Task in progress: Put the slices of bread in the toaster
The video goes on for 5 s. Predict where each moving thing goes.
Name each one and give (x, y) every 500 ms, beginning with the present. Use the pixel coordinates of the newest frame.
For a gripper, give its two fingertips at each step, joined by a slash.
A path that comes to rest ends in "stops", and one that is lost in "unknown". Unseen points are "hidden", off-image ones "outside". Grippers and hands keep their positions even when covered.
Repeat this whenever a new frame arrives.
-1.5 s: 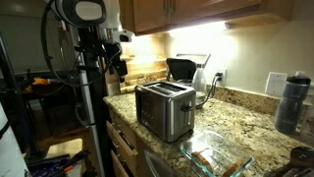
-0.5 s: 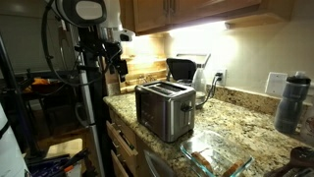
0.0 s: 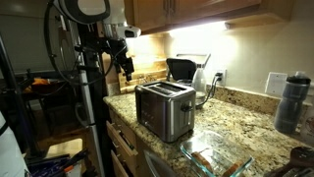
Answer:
gripper: (130, 79)/(120, 73) (137, 77)/(127, 72) (140, 74)/(131, 72) (148, 73)/(139, 73) (152, 81)/(144, 80) (160, 82)/(152, 79) (165, 83)/(157, 79) (165, 83)/(157, 79) (165, 86)/(157, 81) (176, 98)/(165, 92) (194, 109)/(176, 102)

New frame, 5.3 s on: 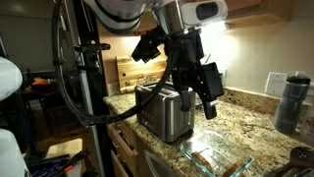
oval bread slice: (233, 171) (233, 171) (233, 171) (233, 171) (233, 171) (233, 171) (233, 171) (237, 173) (240, 171) (240, 165) (249, 149)
squarish bread slice: (202, 165) (202, 165) (202, 165) (202, 165) (202, 165) (202, 165) (202, 165) (206, 167) (208, 168) stops
glass dish: (216, 156) (216, 156) (216, 156) (216, 156) (216, 156) (216, 156) (216, 156) (221, 160) (225, 162) stops
gripper: (210, 117)/(188, 107) (237, 135)/(207, 119) (247, 147)/(217, 127) (254, 163)/(223, 139) outside/(226, 149) outside/(228, 156) outside/(232, 164) outside/(239, 171) (246, 172)/(242, 167) (244, 161)/(240, 157) (254, 148)/(250, 145)

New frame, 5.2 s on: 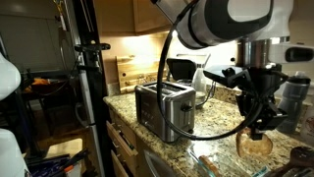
oval bread slice: (254, 143) (247, 133) (230, 127) (196, 109) (175, 93) (169, 86) (170, 78) (168, 76) (165, 76) (162, 77) (160, 77)
gripper: (257, 140)/(253, 136) (248, 128)/(246, 125) (230, 122)/(228, 119) (193, 103)/(193, 101) (170, 85)/(171, 84) (165, 80)/(167, 79) (166, 71)/(167, 70) (164, 70)/(166, 69) (162, 70)/(163, 69) (158, 70)/(159, 68) (157, 73)/(159, 72)

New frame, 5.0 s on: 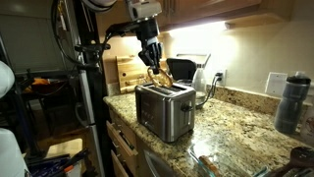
oval bread slice: (160, 77) (160, 83) (159, 85) hidden hidden hidden hidden hidden hidden hidden hidden
gripper: (157, 73)/(159, 72) (158, 79)/(159, 77) (158, 80)/(159, 78) (157, 82)/(160, 78) (156, 83)/(163, 74) (157, 83)/(167, 73) (162, 87)/(172, 77) (167, 93)/(179, 82) (172, 103)/(187, 91) (182, 123)/(201, 107) (195, 143)/(214, 126)

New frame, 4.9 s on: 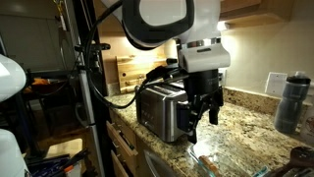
squarish bread slice: (209, 168) (209, 168) (209, 168) (209, 168) (209, 168) (211, 168) (213, 169) (217, 163) (223, 153) (222, 131) (219, 108)
gripper: (193, 141)/(213, 124) (198, 153)/(217, 137) (197, 163)/(216, 147) (197, 169)/(213, 155) (197, 169)/(213, 155) (206, 163)/(214, 156) (209, 164)/(214, 160) (216, 156)/(219, 154) (222, 146)/(224, 143) (229, 124)/(231, 122) (217, 100)/(219, 99)

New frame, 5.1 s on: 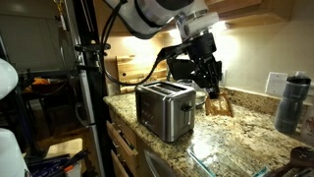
squarish bread slice: (219, 105) (208, 85) (200, 76) (190, 73) (177, 72) (171, 72) (169, 75) (171, 81) (172, 84) hidden hidden
gripper: (215, 98)/(217, 96) (204, 78)/(206, 76) (195, 69)/(197, 68) (185, 66)/(187, 64) (173, 65)/(175, 64) (166, 66)/(168, 65) (166, 70)/(168, 68) (169, 76)/(170, 74) (169, 79)/(171, 77) (167, 82)/(174, 75) (164, 82)/(175, 73)

